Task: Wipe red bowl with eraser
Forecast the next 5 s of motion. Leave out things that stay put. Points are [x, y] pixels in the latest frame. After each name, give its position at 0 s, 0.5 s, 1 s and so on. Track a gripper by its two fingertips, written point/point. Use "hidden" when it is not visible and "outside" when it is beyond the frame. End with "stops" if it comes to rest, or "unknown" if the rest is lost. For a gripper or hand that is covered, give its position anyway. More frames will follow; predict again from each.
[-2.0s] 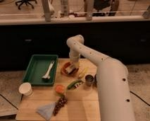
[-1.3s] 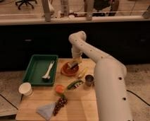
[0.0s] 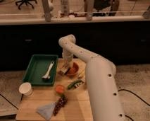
white and black eraser: [65, 70] [71, 69] [73, 65] [70, 64] [67, 68] [71, 70] [74, 66] [71, 65] [67, 68] [70, 70] [74, 68]
robot's right gripper: [68, 68]/[67, 67] [75, 67]/[74, 67] [76, 63]/[76, 63] [72, 62]/[72, 62] [69, 66]/[68, 65] [74, 68]/[74, 67] [78, 64]/[77, 64] [74, 63]/[73, 62] [67, 66]/[67, 65] [72, 68]/[71, 68] [76, 67]/[76, 67]

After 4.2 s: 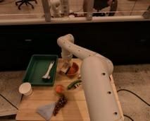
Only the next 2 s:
white and black eraser: [65, 69] [73, 70] [74, 66] [70, 66] [67, 65]
robot's right gripper: [68, 67]/[67, 67] [75, 68]/[74, 68] [76, 64]/[76, 64] [75, 61]/[74, 61] [69, 64]/[68, 63]

